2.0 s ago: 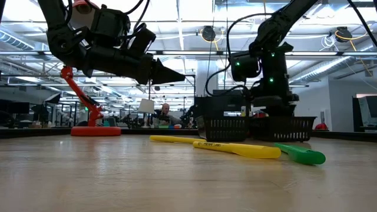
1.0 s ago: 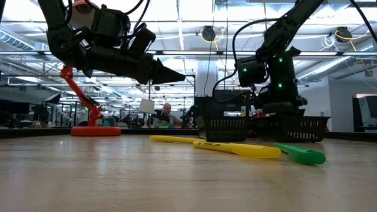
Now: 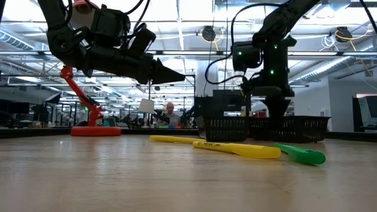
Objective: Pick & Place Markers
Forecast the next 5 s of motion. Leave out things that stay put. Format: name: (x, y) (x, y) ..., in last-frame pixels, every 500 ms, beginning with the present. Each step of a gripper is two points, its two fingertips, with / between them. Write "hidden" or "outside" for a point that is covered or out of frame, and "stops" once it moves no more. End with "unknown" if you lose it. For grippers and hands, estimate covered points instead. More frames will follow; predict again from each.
robot's left gripper: (185, 77)/(186, 77) (185, 79)/(185, 79) (185, 79)/(185, 80) (185, 79)/(185, 79) (185, 80)/(185, 80) (184, 82)/(185, 82) (184, 82)/(184, 83) stops
robot's right gripper: (274, 129)/(274, 129) (271, 130)/(272, 129) (274, 143)/(275, 141) (283, 149)/(283, 149) (256, 121)/(256, 121) (274, 131)/(273, 129) (273, 135)/(272, 133) (280, 149)/(280, 149) (279, 149)/(279, 149) (267, 127)/(268, 125) (275, 142)/(275, 140)

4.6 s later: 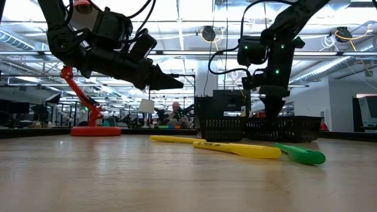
gray marker: hidden hidden hidden hidden hidden (264, 105) (251, 103) hidden hidden hidden hidden
robot's right gripper: (267, 127)/(268, 126) (278, 147)/(278, 145) (271, 144)/(272, 144) (269, 144)/(269, 143) (264, 136)/(264, 135) (257, 114)/(257, 115) (238, 94)/(239, 94) (235, 102)/(240, 101) (270, 83)/(270, 83) (325, 112)/(325, 112) (286, 123)/(286, 123)

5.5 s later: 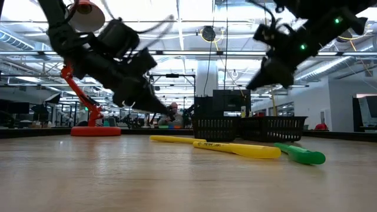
robot's left gripper: (172, 112)/(172, 112) (167, 119)/(163, 120) (167, 133)/(160, 136) (155, 155)/(151, 156) (143, 132)/(141, 132) (203, 61)/(203, 61) (206, 64)/(206, 64) (210, 73)/(198, 71) (244, 134)/(225, 144) (216, 161)/(200, 167) (202, 170)/(200, 170)
robot's right gripper: (247, 90)/(247, 90) (234, 68)/(234, 68) (230, 71)/(230, 71) (230, 71)/(230, 71) (231, 72)/(231, 72) (236, 57)/(236, 57) (234, 50)/(234, 50) (230, 31)/(231, 30) (235, 16)/(235, 16) (239, 0)/(239, 2) outside/(239, 1)

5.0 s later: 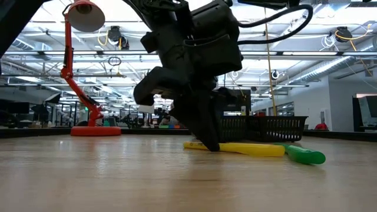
yellow highlighter: (235, 148) (224, 112) (219, 99) (213, 100) (210, 107) hidden hidden hidden hidden hidden hidden
green highlighter: (300, 154) (300, 154) (300, 154) (300, 154) (300, 154) (300, 154) (300, 154) (298, 153) (241, 153) (58, 157) (56, 157)
robot's left gripper: (202, 170)/(200, 170) (207, 109)/(206, 109) (212, 100)/(212, 101) (206, 103)/(206, 103) (203, 108)/(202, 109) (212, 103)/(207, 108) (252, 83)/(244, 88) (305, 120)/(304, 126) (264, 159)/(262, 161) (176, 113)/(176, 113) (86, 92)/(45, 88)
robot's right gripper: outside/(239, 1) outside outside/(239, 1) (261, 18)/(265, 17) (264, 15)/(268, 14) (264, 15)/(268, 14) (265, 11)/(269, 11) (265, 9)/(269, 9) stops

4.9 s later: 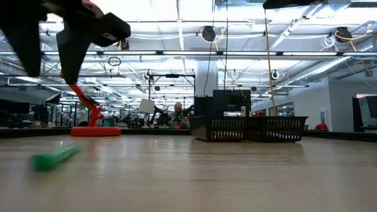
green highlighter: (56, 157) (58, 158) (60, 158) (63, 159) (69, 159) (91, 155) (108, 155) (119, 153) (154, 84) (204, 62) (209, 116)
robot's left gripper: (77, 85)/(46, 79) (81, 142)/(33, 145) (69, 163)/(32, 158) (96, 104)/(56, 104) (81, 145)/(24, 144) (93, 176)/(52, 180) (111, 167)/(88, 183) (109, 177)/(103, 179) (162, 96)/(160, 97) (204, 63)/(202, 64) (214, 111)/(212, 116)

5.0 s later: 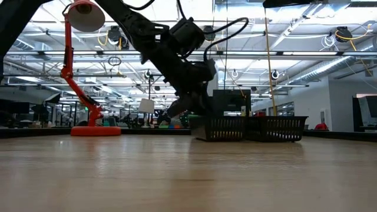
robot's left gripper: (214, 111)/(212, 116) (196, 58)/(197, 67) (116, 29)/(104, 20) (101, 62)/(95, 54) (101, 62)/(97, 55) (100, 61)/(94, 53) (99, 60)/(92, 51) (100, 62)/(96, 54) stops
robot's right gripper: (266, 7)/(270, 7) (269, 9)/(273, 9) outside outside (304, 44)/(303, 45) (317, 47)/(317, 47) (314, 45)/(314, 45) stops

